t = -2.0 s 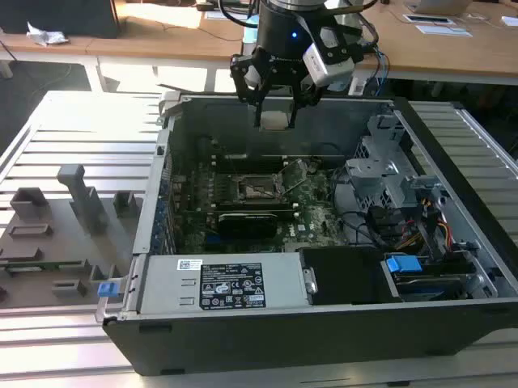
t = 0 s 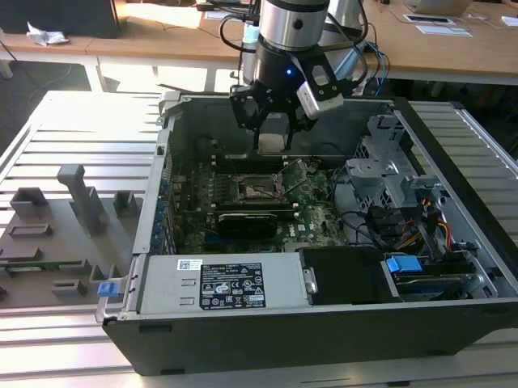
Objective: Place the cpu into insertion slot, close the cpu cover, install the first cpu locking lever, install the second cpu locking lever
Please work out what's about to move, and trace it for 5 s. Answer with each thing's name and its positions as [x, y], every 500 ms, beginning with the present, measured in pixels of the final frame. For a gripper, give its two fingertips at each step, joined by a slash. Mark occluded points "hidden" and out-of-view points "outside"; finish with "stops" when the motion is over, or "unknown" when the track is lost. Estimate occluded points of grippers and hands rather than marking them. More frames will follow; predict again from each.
silver square CPU: [271, 143] [271, 147] [270, 151] [270, 154] [269, 157] [269, 160] [269, 163] [269, 167] stops
gripper: [284, 146]/[257, 145] [284, 149]/[257, 148] [283, 154]/[256, 152] [282, 157]/[256, 156] [282, 161]/[256, 160] [281, 164]/[256, 163] [281, 167]/[255, 166] [280, 170]/[255, 169] stops

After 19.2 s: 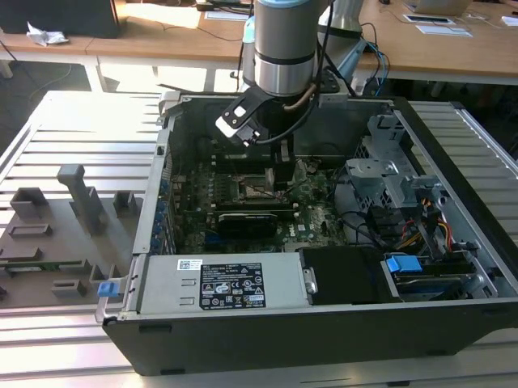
silver square CPU: [277, 176] [275, 177] [273, 178] [271, 178] [267, 179] [262, 179] [260, 181] [259, 183] stops
gripper: [280, 187]/[277, 169] [279, 190]/[277, 172] [279, 192]/[277, 174] [274, 192]/[272, 175] [271, 187]/[269, 170] [263, 187]/[261, 171] [259, 191]/[258, 174] [259, 194]/[257, 177] stops

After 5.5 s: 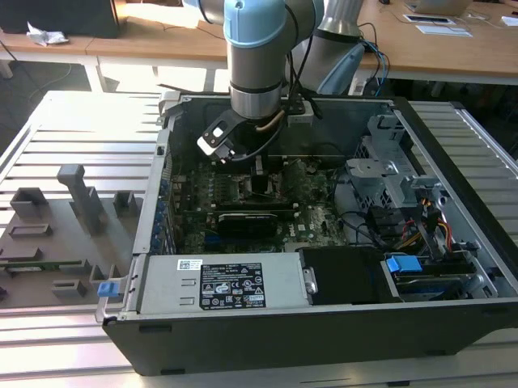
gripper: [258, 196]/[257, 180] [258, 198]/[256, 177] [259, 192]/[257, 171] [257, 188]/[256, 177] [254, 187]/[254, 184] [255, 189]/[254, 186] [260, 189]/[259, 186] [265, 187]/[265, 184] [266, 180]/[266, 178] [268, 168]/[267, 165] [269, 159]/[268, 157]

